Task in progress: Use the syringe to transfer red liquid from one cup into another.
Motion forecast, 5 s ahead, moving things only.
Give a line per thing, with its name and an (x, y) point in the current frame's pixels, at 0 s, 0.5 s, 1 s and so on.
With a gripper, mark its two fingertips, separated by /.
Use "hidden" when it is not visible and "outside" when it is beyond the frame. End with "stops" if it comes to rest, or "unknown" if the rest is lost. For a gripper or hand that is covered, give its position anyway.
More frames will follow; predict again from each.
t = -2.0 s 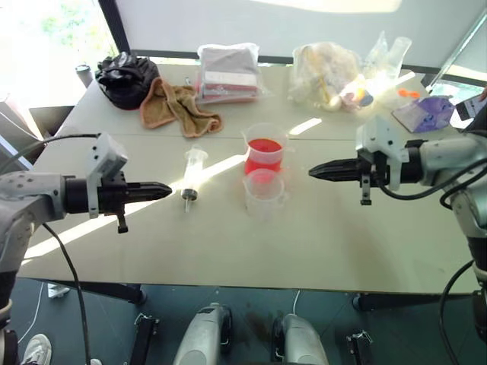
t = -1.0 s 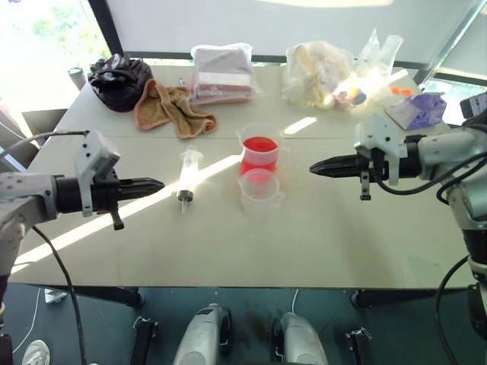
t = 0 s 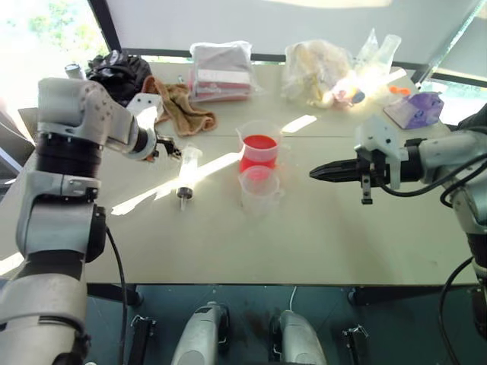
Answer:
clear plastic syringe: (188, 176) (186, 175) (183, 173) (181, 170) (180, 167) (226, 27) (262, 84) (263, 71) (259, 62) (265, 89) (265, 102)
left gripper: (181, 158)/(177, 151) (188, 168)/(173, 162) (193, 169)/(170, 169) (191, 166)/(171, 167) (189, 163)/(172, 164) (243, 6)/(225, 2) (277, 87)/(257, 75) (279, 71)/(255, 61) (277, 61)/(251, 52) (280, 92)/(257, 81) (279, 106)/(257, 95)
right gripper: (309, 175)/(311, 172) (308, 179)/(311, 176) (307, 183)/(310, 180) (309, 182)/(312, 179) (311, 182)/(314, 179) (308, 172)/(310, 168) (314, 114)/(320, 109) (298, 94)/(311, 79) (294, 91)/(307, 76) (298, 65)/(313, 52) (277, 64)/(291, 54)

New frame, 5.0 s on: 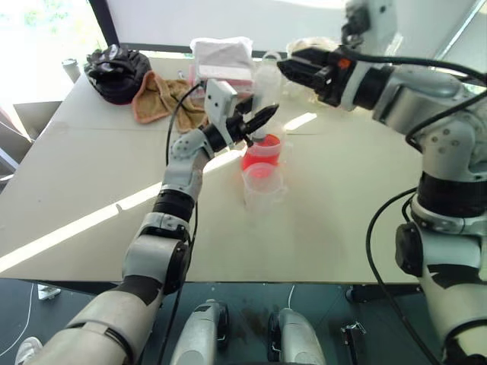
right gripper: (277, 64)/(291, 54) (269, 71)/(284, 63) (264, 70)/(276, 64) (263, 71)/(275, 65) (262, 73)/(273, 67) (261, 72)/(272, 66) (262, 65)/(272, 59) (264, 61)/(274, 56) (266, 57)/(276, 52) (268, 52)/(279, 49) (265, 55)/(289, 46)

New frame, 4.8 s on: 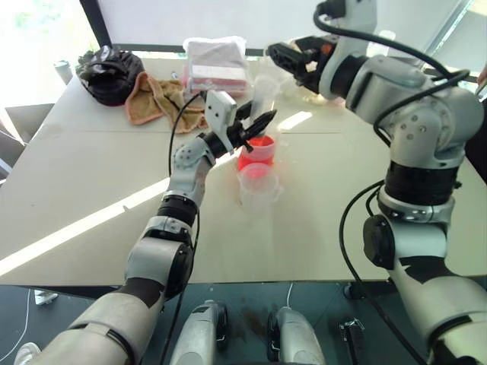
clear plastic syringe: (262, 101) (259, 104) (275, 55) (278, 95) (279, 119) (278, 127) (277, 129) (276, 132) (275, 134) (273, 139) (273, 142)
left gripper: (276, 110)/(256, 100) (272, 114)/(252, 104) (293, 68)/(265, 60) (294, 109)/(269, 98) (293, 135)/(271, 121) (292, 141)/(270, 126) (291, 142)/(270, 127) (290, 144)/(269, 128) (290, 145)/(268, 130) stops
right gripper: (268, 49)/(291, 42) (261, 65)/(285, 52) (294, 73)/(314, 63) (318, 66)/(338, 58) (310, 59)/(329, 50) (285, 76)/(306, 67) (278, 87)/(301, 79) (280, 88)/(301, 81) (282, 90)/(301, 84) (281, 99)/(296, 93) (280, 106)/(295, 101)

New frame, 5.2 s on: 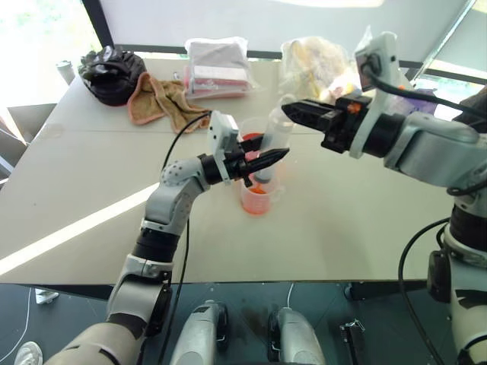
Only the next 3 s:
clear plastic syringe: (273, 143) (272, 128) (256, 82) (201, 134) (204, 176) (212, 176) (213, 176)
left gripper: (289, 150)/(268, 135) (288, 134)/(265, 121) (272, 78)/(243, 78) (212, 130)/(194, 124) (215, 170)/(198, 160) (201, 149)/(177, 134) (196, 139)/(170, 118)
right gripper: (281, 107)/(295, 102) (306, 121)/(319, 114) (316, 138)/(329, 129) (310, 147)/(324, 141) (310, 146)/(324, 140) (323, 163)/(335, 151) (333, 179)/(342, 161)

